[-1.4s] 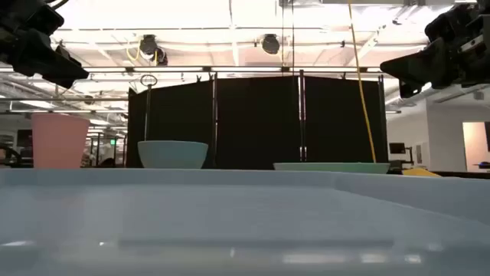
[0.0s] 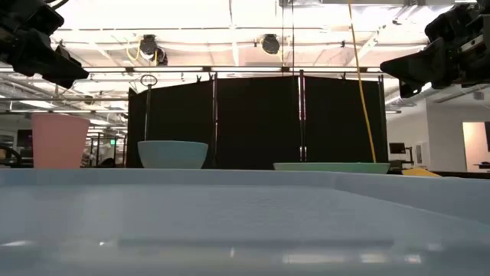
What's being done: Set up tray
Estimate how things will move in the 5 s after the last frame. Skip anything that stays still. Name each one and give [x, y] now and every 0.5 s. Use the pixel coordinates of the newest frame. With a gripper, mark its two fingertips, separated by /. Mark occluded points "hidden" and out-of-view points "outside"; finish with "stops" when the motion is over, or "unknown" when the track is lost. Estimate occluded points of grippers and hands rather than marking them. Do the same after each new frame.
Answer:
right gripper: [381, 67]/[403, 97] [381, 67]/[403, 97] [381, 67]/[403, 97] [380, 62]/[404, 97] [379, 55]/[404, 96] [376, 54]/[403, 96] [372, 57]/[401, 95] [365, 52]/[396, 87] [346, 67]/[373, 89] [333, 82]/[355, 93] [326, 94]/[343, 98]

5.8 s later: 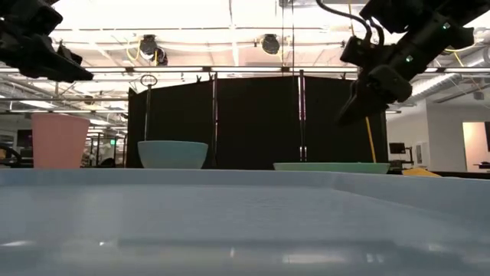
green plate: [332, 171] [332, 171] [332, 171] [332, 171] [338, 168] [337, 160] [305, 129] [273, 97] [237, 80] [198, 84] [158, 88]
left gripper: [93, 76]/[72, 82] [103, 49]/[72, 77] [103, 44]/[70, 78] [104, 45]/[70, 78] [104, 45]/[70, 78] [104, 45]/[70, 78] [104, 46]/[70, 79] [104, 46]/[70, 79] [104, 46]/[70, 79] outside outside
right gripper: [337, 123]/[346, 121] [353, 149]/[359, 144] [349, 164]/[353, 156] [341, 173]/[346, 164] [339, 169]/[343, 162] [332, 158]/[336, 152] [310, 121]/[313, 115] [287, 84]/[291, 78] [266, 63]/[269, 55] [247, 65]/[248, 54] [228, 66]/[227, 53]

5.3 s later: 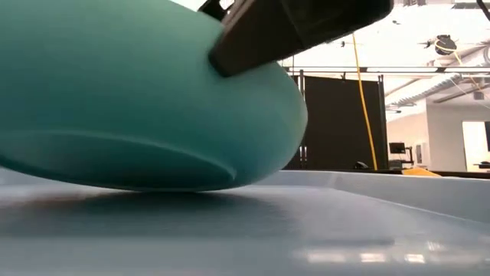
green plate: [134, 90] [142, 92] [136, 122] [131, 152] [126, 176] stops
left gripper: outside outside outside outside [105, 45]/[70, 79] [107, 42]/[70, 77] [115, 50]/[81, 81] [132, 75]/[109, 90] [150, 100]/[137, 100] [153, 136]/[142, 134] [151, 148]/[141, 146]
right gripper: [217, 67]/[214, 52] [231, 74]/[227, 58] [204, 61]/[205, 54] [178, 47]/[183, 49] [156, 41]/[165, 49] [155, 63]/[161, 68] [158, 74]/[163, 78] [168, 69]/[172, 73] [177, 63]/[182, 68] [177, 54]/[182, 59] [176, 53]/[181, 58]

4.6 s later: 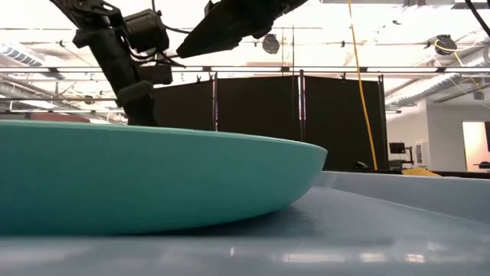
blue bowl: hidden hidden hidden hidden hidden hidden [158, 115] [146, 101] [134, 88] [124, 77] [122, 80]
left gripper: [153, 144]/[142, 143] [151, 150]/[141, 147] [152, 146]/[142, 144] [153, 156]/[147, 153] [153, 163]/[151, 159] [150, 151]/[152, 148] [145, 116]/[149, 112] [113, 99]/[119, 95] [81, 82]/[90, 78] [50, 71]/[61, 65] [26, 77]/[41, 72]
right gripper: [176, 52]/[181, 57] [176, 53]/[181, 58] [175, 51]/[181, 57] [174, 51]/[180, 56] [174, 51]/[180, 56] [184, 48]/[189, 53] [217, 31]/[224, 37] [234, 21]/[255, 32] [251, 11]/[285, 26] [265, 3]/[309, 22] [265, 5]/[309, 22]

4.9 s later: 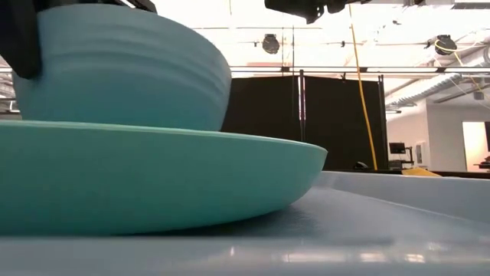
blue bowl: [122, 81] [121, 80] [122, 82] [111, 84] [110, 89] [109, 95] stops
left gripper: [28, 77]/[42, 72] [19, 75]/[34, 71] [13, 83]/[34, 77] [0, 82]/[41, 74] [0, 77]/[67, 66] [6, 49]/[95, 43] [38, 5]/[116, 7] [78, 28]/[77, 32] [64, 52]/[46, 56] [54, 81]/[31, 83] [50, 106]/[31, 106]

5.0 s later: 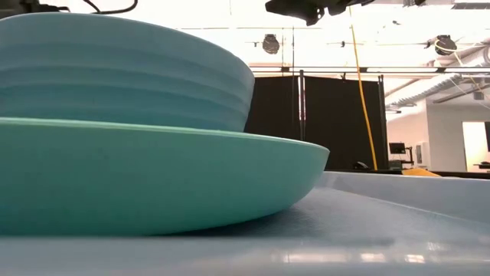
pink cup: hidden hidden hidden hidden hidden hidden hidden hidden [244, 87] [263, 87] [282, 107]
left gripper: [50, 106]/[31, 106] [50, 121]/[37, 119] [47, 133]/[44, 129] [47, 133]/[48, 130] [56, 118]/[57, 115] [90, 93]/[93, 90] [138, 67]/[141, 64] [183, 57]/[187, 54] [216, 53]/[220, 50] [234, 51]/[239, 48] [255, 71]/[260, 67]
right gripper: [265, 8]/[309, 25] [265, 8]/[309, 25] [265, 8]/[309, 25] [265, 8]/[309, 25] [265, 8]/[309, 25] [264, 8]/[309, 25] [265, 12]/[310, 27] [267, 19]/[307, 30] [276, 31]/[298, 34] [288, 32]/[293, 35] [288, 35]/[293, 38]

